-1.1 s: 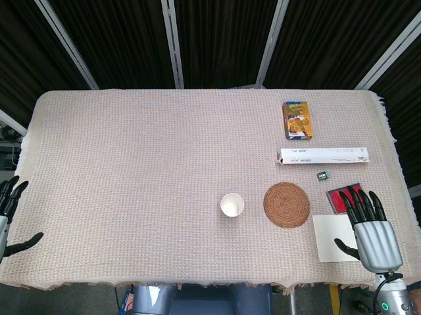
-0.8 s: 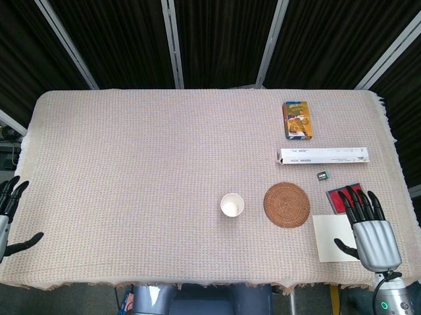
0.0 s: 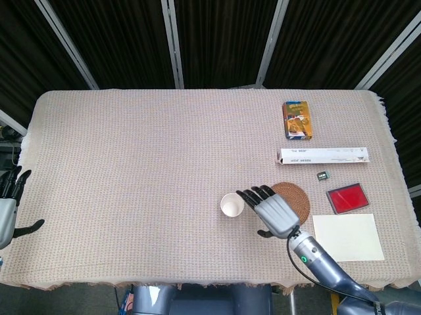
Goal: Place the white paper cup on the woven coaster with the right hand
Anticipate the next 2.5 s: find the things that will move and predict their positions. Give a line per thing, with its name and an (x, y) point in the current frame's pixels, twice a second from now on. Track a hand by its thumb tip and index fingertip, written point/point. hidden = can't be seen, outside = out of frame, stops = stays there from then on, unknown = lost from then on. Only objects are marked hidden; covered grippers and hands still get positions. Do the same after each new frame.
white paper cup: (232, 205) (232, 205) (234, 206) (259, 197) (285, 195) (291, 197)
right robot hand: (259, 232)/(237, 192) (238, 224)/(218, 190) (235, 216)/(222, 193) (260, 206)/(249, 183) (285, 204)/(275, 180) (294, 215)/(280, 180)

